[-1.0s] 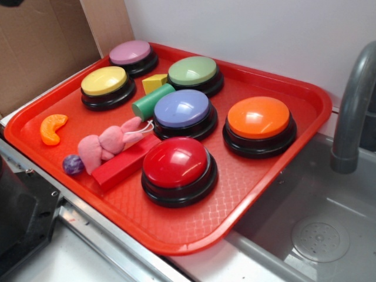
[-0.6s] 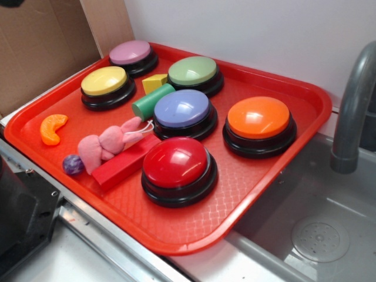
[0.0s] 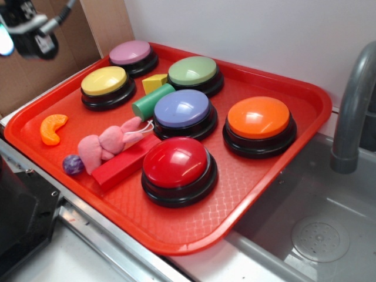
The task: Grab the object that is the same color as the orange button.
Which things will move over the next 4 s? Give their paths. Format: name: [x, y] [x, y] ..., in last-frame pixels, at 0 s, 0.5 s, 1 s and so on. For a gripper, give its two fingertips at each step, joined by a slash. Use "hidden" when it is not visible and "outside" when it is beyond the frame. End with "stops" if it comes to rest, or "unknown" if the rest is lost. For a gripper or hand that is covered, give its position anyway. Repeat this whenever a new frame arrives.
orange toy fruit slice: [53, 129] [53, 129] [53, 129] [53, 129] [54, 129] [57, 130] [57, 130] [57, 124] [61, 107]
robot's right gripper: [12, 53]/[48, 54] [25, 93]/[64, 94] [23, 109]/[64, 110] [26, 123]/[65, 121] [37, 128]/[74, 125] [50, 131]/[72, 129] [49, 131]/[70, 130] [49, 125]/[69, 125] [58, 105]/[77, 106]

